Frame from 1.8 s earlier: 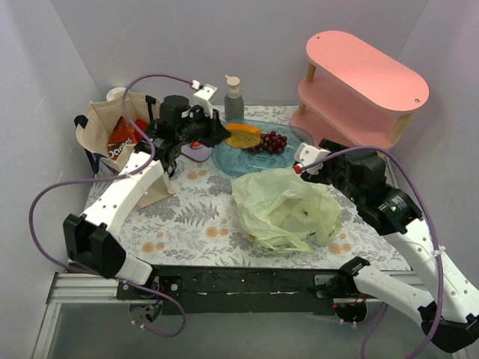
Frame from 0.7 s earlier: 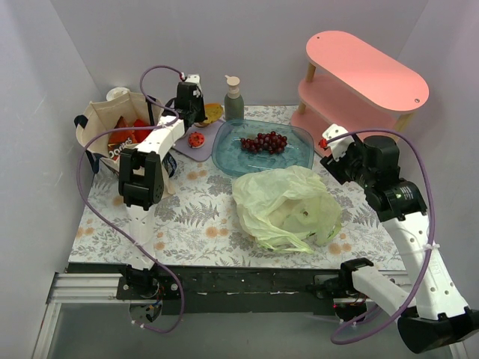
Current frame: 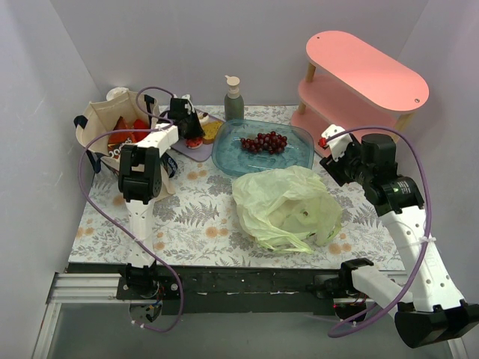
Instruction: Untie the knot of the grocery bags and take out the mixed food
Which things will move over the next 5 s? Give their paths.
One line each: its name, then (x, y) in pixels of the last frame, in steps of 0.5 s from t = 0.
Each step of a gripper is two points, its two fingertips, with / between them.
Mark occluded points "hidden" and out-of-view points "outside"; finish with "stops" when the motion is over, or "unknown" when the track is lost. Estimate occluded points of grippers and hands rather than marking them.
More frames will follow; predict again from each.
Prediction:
light green plastic bag: (287, 209) (287, 209) (286, 209) (286, 210) (298, 211) (347, 207) (364, 203) (363, 201) (366, 203) stops
beige canvas tote bag: (126, 146) (126, 146) (126, 146) (127, 147) (127, 147) (127, 147) (127, 147) (127, 147) (128, 150) (135, 157) (151, 169)
Doritos chip bag: (123, 140) (123, 140) (123, 140) (123, 140) (123, 140) (123, 140) hidden hidden hidden hidden (138, 159)
red fruit candy bag: (139, 133) (139, 133) (139, 133) hidden hidden hidden hidden hidden hidden hidden (155, 153)
robot's left gripper: (201, 135)/(203, 134) (197, 135)/(212, 131) (197, 111)/(214, 110) (204, 114)/(221, 117) (202, 112)/(220, 117) (191, 107)/(214, 112) (139, 94)/(171, 103) (137, 123)/(165, 135) (145, 155)/(149, 157) (163, 171)/(165, 171) (150, 106)/(174, 121)
robot's right gripper: (331, 167)/(345, 154) (330, 169)/(344, 156) (314, 195)/(329, 175) (303, 216)/(314, 198) (329, 216)/(329, 216) (411, 235)/(411, 235) (395, 172)/(414, 159) (326, 192)/(337, 171) (295, 176)/(302, 159) (287, 169)/(296, 157) (288, 168)/(299, 156)

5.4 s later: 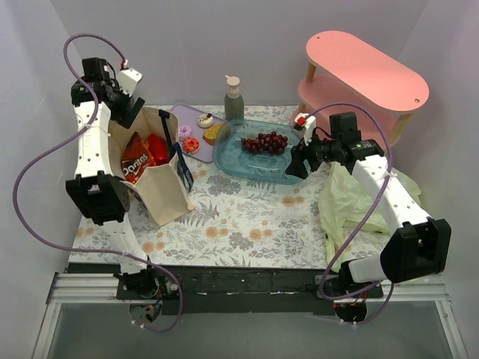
beige canvas tote bag: (150, 164) (151, 166) (154, 169) (162, 173) (205, 186) stops
Doritos chip bag: (138, 159) (139, 163) (142, 170) (150, 178) (197, 187) (200, 193) (200, 194) (213, 170) (266, 86) (341, 44) (365, 44)
red fruit candy bag: (155, 152) (154, 155) (153, 160) (157, 166) (193, 181) hidden hidden (191, 193) stops
purple grape candy bag: hidden hidden hidden (175, 174) (226, 195) stops
robot's left gripper: (106, 108)/(130, 122) (122, 151)/(123, 152) (126, 165)/(127, 165) (131, 158)/(132, 159) (167, 174)/(168, 175) (170, 177)/(175, 177) (156, 168)/(169, 165) (145, 139)/(167, 137) (146, 126)/(166, 124) stops
robot's right gripper: (284, 171)/(294, 158) (246, 192)/(248, 172) (190, 184)/(195, 165) (206, 186)/(206, 186) (256, 195)/(256, 184) (203, 166)/(202, 155) (197, 190)/(197, 188) (210, 160)/(210, 160) (272, 74)/(272, 74) (382, 8)/(382, 8) (381, 30)/(381, 30)

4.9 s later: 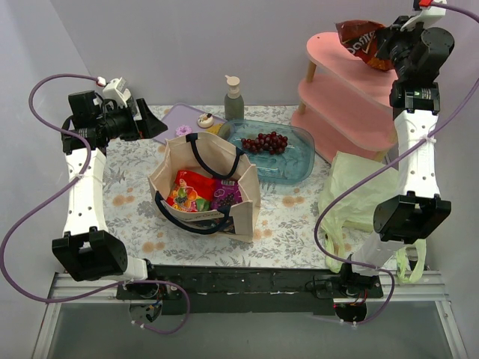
Doritos chip bag: (367, 45) (361, 40) (359, 37) (345, 51) (340, 41) (336, 54) (347, 57) (369, 57) (370, 62) stops
robot's left gripper: (147, 128)/(167, 126) (147, 129)/(167, 127) (148, 130)/(168, 128) (148, 131)/(168, 130) (148, 132)/(168, 131) (149, 133)/(169, 132) (152, 142)/(172, 140) (153, 144)/(172, 142) (155, 141)/(174, 140) (158, 139)/(176, 141) (160, 161)/(179, 166)
robot's right gripper: (380, 29)/(380, 29) (375, 24)/(375, 24) (380, 21)/(380, 21) (364, 34)/(364, 34) (360, 25)/(360, 25) (352, 45)/(352, 45) (369, 43)/(369, 43) (390, 57)/(390, 57) (388, 57)/(413, 69) (267, 98)/(281, 82) (194, 219)/(191, 205)

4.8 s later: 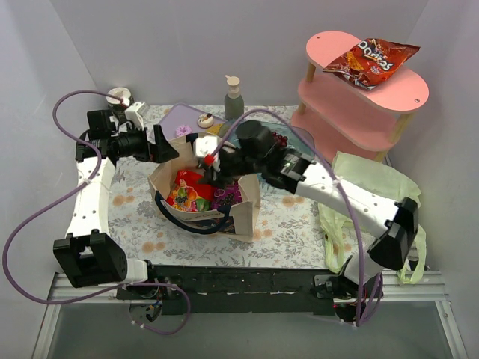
red fruit candy bag: (191, 193) (189, 197) (189, 198) (190, 200) (200, 189) (202, 170) (200, 153) (199, 140) (199, 130) (198, 124) (211, 123)
robot's left gripper: (161, 151)/(179, 153) (157, 193)/(173, 203) (156, 196)/(172, 205) (157, 195)/(174, 204) (155, 173)/(174, 185) (164, 126)/(179, 142) (179, 126)/(189, 140) (191, 128)/(191, 128) (190, 120)/(190, 120) (190, 112)/(190, 113) (182, 94)/(190, 102)
robot's right gripper: (195, 182)/(195, 169) (196, 238)/(193, 220) (202, 192)/(206, 174) (196, 184)/(196, 184) (204, 177)/(204, 177) (206, 146)/(206, 146) (200, 127)/(200, 127) (203, 122)/(203, 121) (237, 120)/(251, 103) (211, 136)/(220, 124) (219, 128)/(219, 128)

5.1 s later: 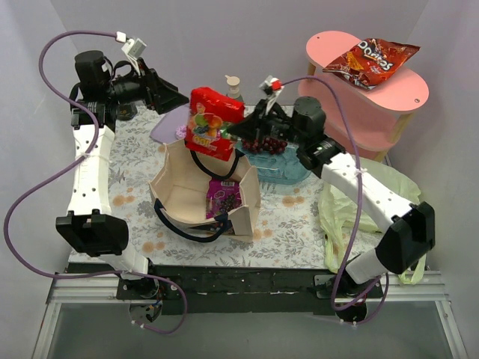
red fruit candy bag: (213, 123) (305, 112) (330, 123) (354, 134) (358, 127) (364, 118) (363, 123) (362, 123) (363, 119) stops
robot's left gripper: (178, 89)/(189, 98) (160, 80)/(179, 90) (160, 85)/(179, 95) (174, 93)/(193, 105) (177, 100)/(195, 111) (181, 102)/(199, 114) (181, 108)/(200, 121) (184, 110)/(202, 124) (184, 114)/(202, 128) (188, 110)/(205, 123) (193, 112)/(208, 127)
robot's right gripper: (230, 126)/(230, 126) (310, 118)/(310, 118) (344, 128)/(344, 128) (357, 136)/(357, 136) (363, 126)/(363, 126) (372, 115)/(372, 115) (367, 132)/(367, 132) (366, 135)/(366, 135) (367, 126)/(368, 129) (361, 129)/(372, 146) (292, 162)/(307, 149)

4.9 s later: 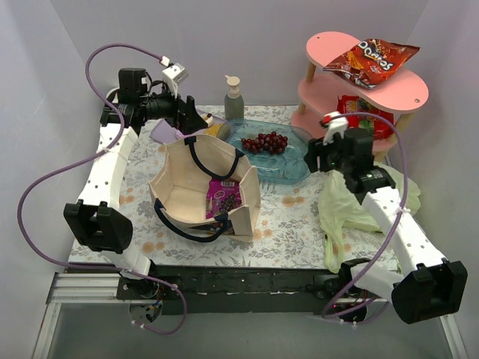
beige canvas tote bag: (206, 188) (206, 188) (206, 188) (206, 188) (206, 188) (206, 188) (206, 188) (206, 188) (206, 190) (204, 224) (202, 243)
red fruit candy bag: (364, 117) (364, 117) (364, 117) (364, 118) (356, 117) (343, 108) (340, 105) stops
purple grape candy bag: (224, 199) (224, 199) (224, 199) (224, 199) (224, 199) (224, 199) (224, 199) (224, 199) (223, 200) (219, 213) (217, 220)
robot's left gripper: (193, 111)/(208, 124) (189, 120)/(205, 137) (190, 124)/(205, 141) (190, 124)/(205, 141) (190, 126)/(205, 143) (191, 127)/(206, 144) (189, 128)/(205, 144) (185, 130)/(198, 152) (187, 131)/(191, 139) (186, 163)/(187, 164) (185, 197)/(186, 198)
robot's right gripper: (305, 157)/(321, 151) (297, 131)/(304, 110) (330, 120)/(337, 101) (342, 118)/(343, 116) (335, 120)/(335, 120) (321, 116)/(321, 116) (322, 115)/(324, 105) (251, 145)/(259, 118) (212, 198)/(210, 181) (218, 206)/(215, 197) (220, 209)/(219, 206)

